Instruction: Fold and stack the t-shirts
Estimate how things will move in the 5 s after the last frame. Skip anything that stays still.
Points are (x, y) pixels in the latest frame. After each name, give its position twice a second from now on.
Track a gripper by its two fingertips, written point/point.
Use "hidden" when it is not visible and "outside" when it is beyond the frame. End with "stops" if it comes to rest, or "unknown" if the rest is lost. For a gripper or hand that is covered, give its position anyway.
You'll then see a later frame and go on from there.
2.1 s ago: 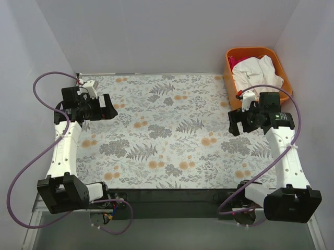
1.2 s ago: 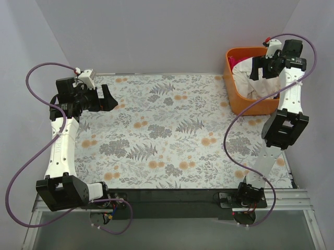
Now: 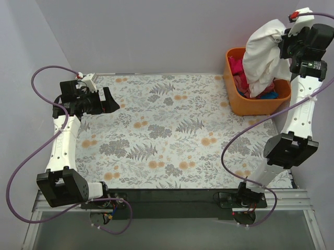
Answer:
white t-shirt with red print: (265, 57) (258, 38) (205, 79) (163, 136) (163, 136) (163, 136) (164, 136) (161, 125) (151, 129) (148, 142) (147, 145)
robot's left gripper: (104, 108)/(120, 106) (104, 107)/(120, 105) (108, 104)/(122, 102) (126, 141)/(138, 147) (131, 155)/(141, 166) (136, 143)/(143, 151) (141, 106)/(152, 111) (141, 107)/(141, 107) (124, 138)/(130, 145) (118, 135)/(127, 141) (105, 127)/(115, 128)
robot's right gripper: (281, 43)/(281, 43) (277, 18)/(277, 18) (197, 80)/(210, 67) (201, 132)/(210, 126) (195, 126)/(204, 122) (194, 115)/(194, 115) (195, 106)/(195, 106) (190, 92)/(190, 92) (194, 120)/(194, 120) (206, 143)/(208, 132) (204, 128)/(210, 125)

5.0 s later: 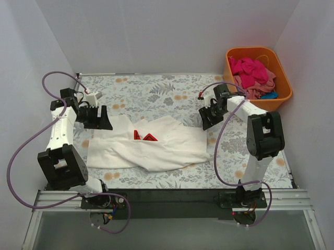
white t-shirt with red print: (147, 145) (147, 145) (147, 145) (147, 145) (147, 145) (147, 145) (146, 141) (144, 121) (142, 82) (152, 94) (154, 114)
robot's left gripper: (102, 128)/(113, 128) (94, 132)/(105, 131) (80, 141)/(87, 141) (86, 139)/(92, 140) (88, 140)/(95, 141) (93, 141)/(95, 141) (85, 125)/(86, 125) (79, 108)/(80, 108) (57, 55)/(58, 56) (15, 44)/(18, 45) (33, 51)/(35, 51)
robot's right gripper: (203, 129)/(210, 126) (203, 130)/(205, 129) (205, 130)/(205, 130) (203, 130)/(203, 130) (203, 131)/(203, 131) (203, 131)/(203, 131) (206, 123)/(206, 123) (213, 89)/(213, 89) (240, 29)/(240, 29) (330, 8)/(330, 8) (271, 18)/(271, 18)

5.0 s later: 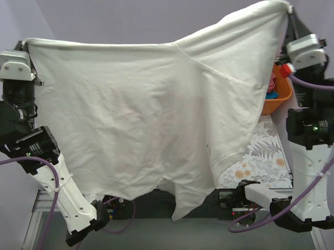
white t-shirt with red print: (154, 111) (152, 146) (153, 147) (153, 141) (153, 143) (152, 150) (152, 152) stops
robot's left gripper: (20, 40)/(23, 41) (81, 99)/(82, 100) (96, 99)/(97, 99) (97, 98)/(97, 98) (94, 99)/(95, 99) (92, 108)/(92, 109) (94, 120)/(95, 121) (95, 126)/(96, 127) (93, 124)/(94, 125) (99, 120)/(103, 126) (162, 117)/(165, 122)
robot's right gripper: (292, 5)/(292, 5) (214, 71)/(214, 71) (202, 71)/(202, 71) (199, 75)/(199, 75) (196, 85)/(196, 85) (197, 103)/(197, 103) (197, 134)/(197, 134) (197, 140)/(197, 140) (199, 138)/(199, 137) (200, 143)/(201, 137) (199, 125)/(200, 124)

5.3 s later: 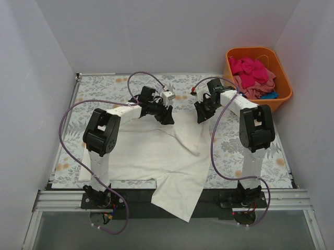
white t-shirt with red print: (150, 154) (150, 154) (152, 152) (153, 151) (155, 150) (154, 140) (153, 132) stops
robot's left gripper: (171, 119)/(175, 123) (182, 125)/(185, 130) (181, 137)/(182, 137) (172, 152)/(172, 154) (139, 122)/(141, 123) (105, 126)/(107, 126) (103, 115)/(105, 115) (99, 115)/(105, 116) (100, 135)/(106, 137) (96, 136)/(103, 137) (91, 146)/(94, 149)
robot's right gripper: (198, 122)/(200, 121) (200, 124)/(201, 123) (201, 122)/(202, 122) (202, 119)/(203, 119) (202, 116)/(203, 115) (198, 128)/(199, 126) (196, 112)/(198, 110) (198, 120)/(203, 110) (202, 165)/(204, 157) (197, 164)/(198, 157) (197, 161)/(197, 161)

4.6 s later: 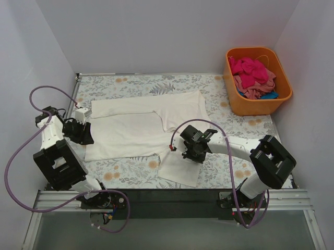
white t-shirt with red print: (151, 132) (151, 132) (151, 132) (153, 131) (154, 129) (154, 123) (153, 118) (153, 117) stops
robot's left gripper: (90, 140)/(94, 142) (92, 153)/(94, 158) (91, 158)/(92, 160) (91, 154)/(91, 155) (89, 146)/(89, 146) (88, 133)/(89, 134) (87, 123)/(87, 123) (91, 118)/(92, 118) (93, 118)/(93, 119) (94, 119)/(94, 120) (85, 111)/(91, 113)
robot's right gripper: (197, 160)/(197, 160) (197, 161)/(197, 161) (197, 161)/(197, 161) (199, 157)/(199, 157) (203, 150)/(203, 150) (201, 129)/(201, 129) (201, 116)/(201, 116) (199, 108)/(199, 108) (197, 105)/(197, 105) (196, 106)/(196, 106) (203, 109)/(207, 103)

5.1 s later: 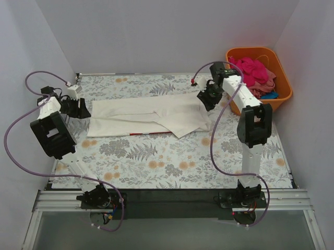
white t-shirt with red print: (152, 116) (152, 116) (152, 116) (152, 116) (152, 116) (154, 117) (158, 119) (158, 119) (158, 123) (160, 133) (160, 133)
robot's left gripper: (85, 114)/(91, 115) (89, 132)/(97, 131) (88, 133)/(97, 132) (86, 132)/(94, 131) (86, 132)/(90, 131) (88, 133)/(89, 133) (90, 135)/(95, 134) (97, 131)/(101, 131) (96, 136)/(97, 136) (97, 144)/(100, 144) (136, 128)/(140, 137)
robot's right gripper: (207, 111)/(210, 105) (207, 128)/(211, 125) (204, 129)/(207, 127) (205, 129)/(205, 129) (205, 131)/(205, 131) (209, 132)/(209, 132) (214, 137)/(214, 137) (214, 137)/(214, 137) (218, 139)/(218, 139) (219, 157)/(221, 155) (220, 146)/(222, 145)

